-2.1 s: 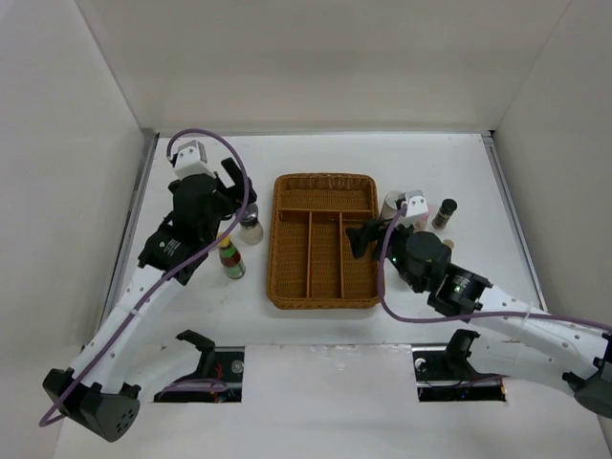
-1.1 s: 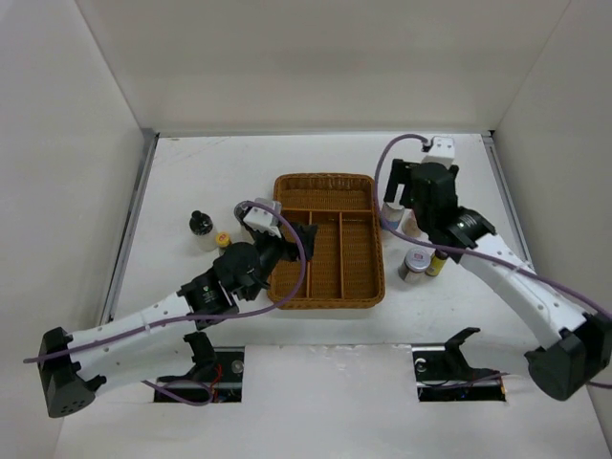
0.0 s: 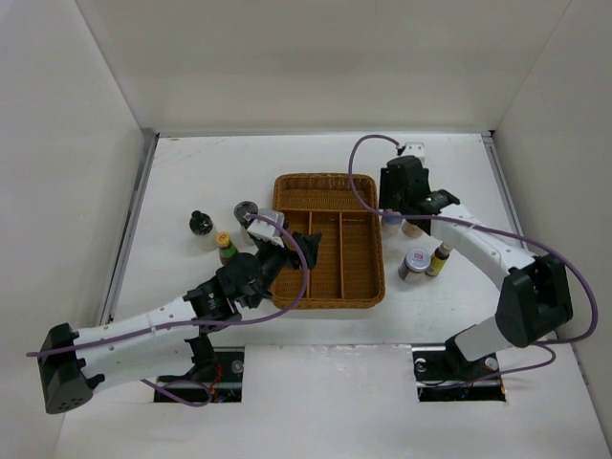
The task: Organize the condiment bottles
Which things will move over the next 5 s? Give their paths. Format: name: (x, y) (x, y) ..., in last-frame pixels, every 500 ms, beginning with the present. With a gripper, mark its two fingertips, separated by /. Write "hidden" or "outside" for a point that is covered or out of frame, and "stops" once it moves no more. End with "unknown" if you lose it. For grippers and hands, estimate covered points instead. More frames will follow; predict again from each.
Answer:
silver-lid jar with blue label: (392, 210) (349, 151) (328, 185) stops
red sauce bottle with green label: (230, 258) (230, 258) hidden hidden (230, 258) (230, 258) (230, 258) (230, 259) (230, 261) (243, 231) (272, 180)
robot's left gripper: (288, 222)/(319, 232) (277, 220)/(309, 228) (243, 220)/(276, 219) (231, 226)/(264, 223) (205, 214)/(242, 206) (200, 223)/(232, 214) (212, 238)/(237, 233) (218, 237)/(231, 234) (217, 240)/(230, 237) (221, 210)/(235, 207) (261, 148)/(275, 146)
robot's right gripper: (387, 196)/(409, 196) (350, 136)/(373, 135) (321, 172)/(342, 168) (316, 177)/(340, 172) (319, 157)/(350, 151) (345, 180)/(372, 177) (346, 189)/(372, 186) (346, 188)/(372, 185) (345, 189)/(372, 186) (347, 189)/(374, 186) (357, 193)/(384, 190)

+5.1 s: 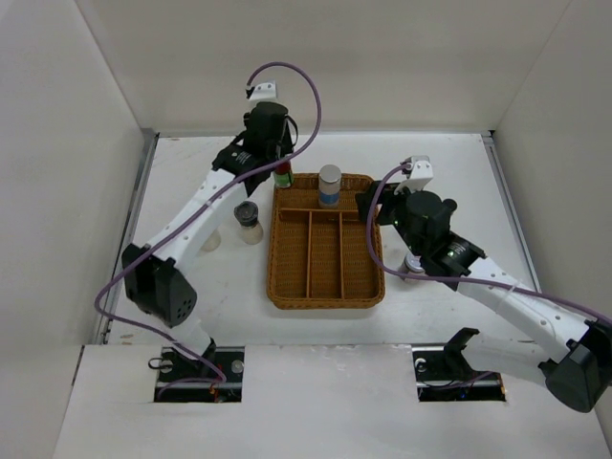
red sauce bottle with green label: (281, 164) (292, 170) (297, 179) stops
robot's left gripper: (271, 140)/(284, 138) (285, 143)/(297, 142) (291, 157)/(303, 156) (283, 156)/(310, 155) (259, 149)/(293, 144) (273, 223)/(301, 225) (287, 227)/(314, 232) (294, 229)/(322, 235) (298, 231)/(325, 238) (299, 232)/(326, 239) (279, 217)/(306, 221)
robot's right gripper: (357, 194)/(384, 191) (359, 195)/(386, 193) (360, 196)/(387, 194) (361, 197)/(390, 195) (405, 195)/(413, 197) (416, 234)/(442, 241) (403, 259)/(434, 265) (398, 259)/(427, 267) (389, 258)/(417, 264) (394, 252)/(417, 257) (382, 198)/(407, 202)

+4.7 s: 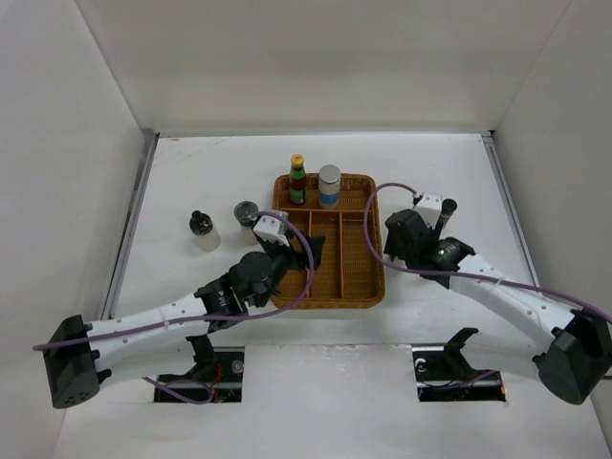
short jar with white lid: (404, 252) hidden hidden (352, 194) stops
glass grinder with flat dark lid: (249, 223) (249, 223) (249, 223) (249, 223) hidden hidden hidden hidden hidden hidden (294, 222)
robot's left gripper: (296, 229)/(323, 235) (266, 217)/(293, 218) (249, 226)/(277, 225) (235, 221)/(270, 216) (224, 217)/(259, 211) (233, 214)/(265, 208) (236, 211)/(259, 207) (258, 180)/(285, 177) (279, 195)/(303, 196) (283, 206)/(306, 208) (271, 200)/(307, 200)
robot's right gripper: (393, 240)/(417, 245) (366, 182)/(390, 185) (347, 185)/(369, 186) (343, 182)/(370, 184) (367, 169)/(399, 174) (357, 189)/(388, 191) (356, 194)/(386, 195) (362, 193)/(392, 195) (369, 192)/(399, 196) stops

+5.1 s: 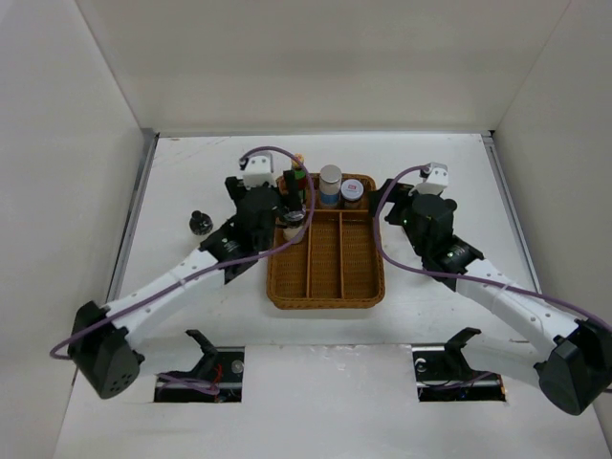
white bottle with black knob cap: (205, 231) hidden (205, 231) hidden hidden hidden hidden (283, 251) (288, 254) stops
robot's left gripper: (254, 187)/(292, 184) (184, 205)/(216, 192) (193, 220)/(223, 208) (190, 228)/(216, 215) (193, 227)/(211, 218) (207, 218)/(229, 209) (251, 229)/(275, 228) (274, 241)/(296, 244) (278, 241)/(307, 247) (275, 230)/(309, 235) (275, 229)/(308, 234)
robot's right gripper: (371, 192)/(400, 196) (378, 196)/(387, 198) (368, 196)/(393, 199) (367, 196)/(393, 200) (364, 198)/(389, 201) (364, 198)/(389, 200) (371, 194)/(396, 197) (407, 194)/(424, 200) (415, 196)/(444, 205) (409, 206)/(433, 212) (416, 201)/(433, 206)

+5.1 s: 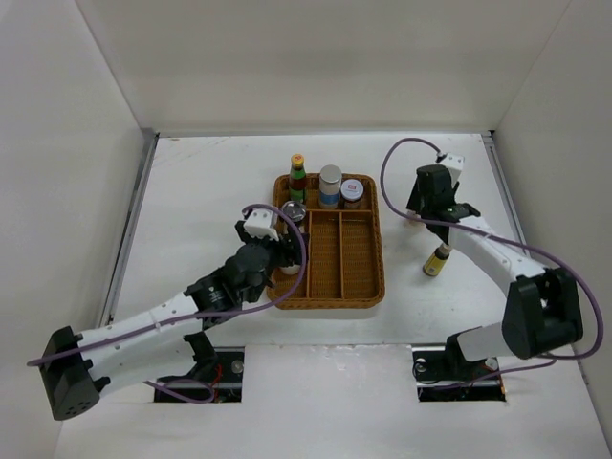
spice jar with pink cap: (418, 213) (388, 192) (371, 203) (358, 214) (333, 223) (324, 225) stops
robot's left gripper: (274, 229)/(308, 233) (270, 222)/(304, 226) (251, 217)/(287, 217) (232, 213)/(268, 208) (243, 209)/(279, 205) (240, 212)/(276, 208) (241, 211)/(275, 207) (269, 219)/(295, 220) (275, 218)/(300, 219) (279, 220)/(304, 222) (279, 220)/(305, 222)
robot's right gripper: (417, 198)/(434, 203) (382, 184)/(400, 186) (378, 197)/(396, 199) (362, 206)/(379, 206) (333, 219)/(350, 216) (315, 219)/(335, 215) (367, 202)/(382, 201) (428, 237)/(456, 248) (438, 250)/(455, 258) (437, 243)/(452, 251) (442, 240)/(452, 246)

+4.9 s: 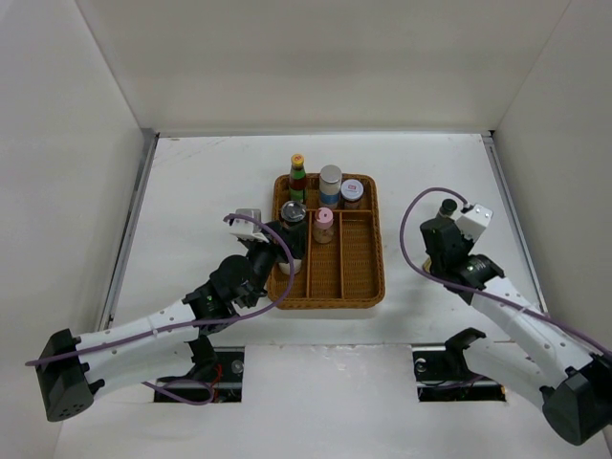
small bottle with yellow label: (436, 256) (397, 238) hidden hidden hidden (326, 253) stops
slim pepper jar with black cap: (445, 214) hidden (445, 214) (445, 214) (445, 214) (445, 214) (445, 214) (431, 208) (406, 198) hidden (355, 234)
robot's left gripper: (279, 220)/(305, 222) (268, 216)/(294, 216) (253, 215)/(279, 213) (236, 216)/(262, 210) (237, 218)/(264, 213) (240, 219)/(267, 213) (248, 224)/(274, 220) (251, 226)/(278, 223) (236, 228)/(272, 222) (216, 231)/(251, 218) (216, 238)/(249, 223)
robot's right gripper: (441, 241)/(452, 246) (397, 222)/(409, 224) (326, 236)/(338, 234) (315, 243)/(326, 240) (315, 240)/(341, 235) (422, 196)/(430, 200) (444, 196)/(469, 210) (440, 198)/(453, 205) (392, 187)/(407, 191) (349, 219)/(364, 219) (345, 225)/(360, 225)

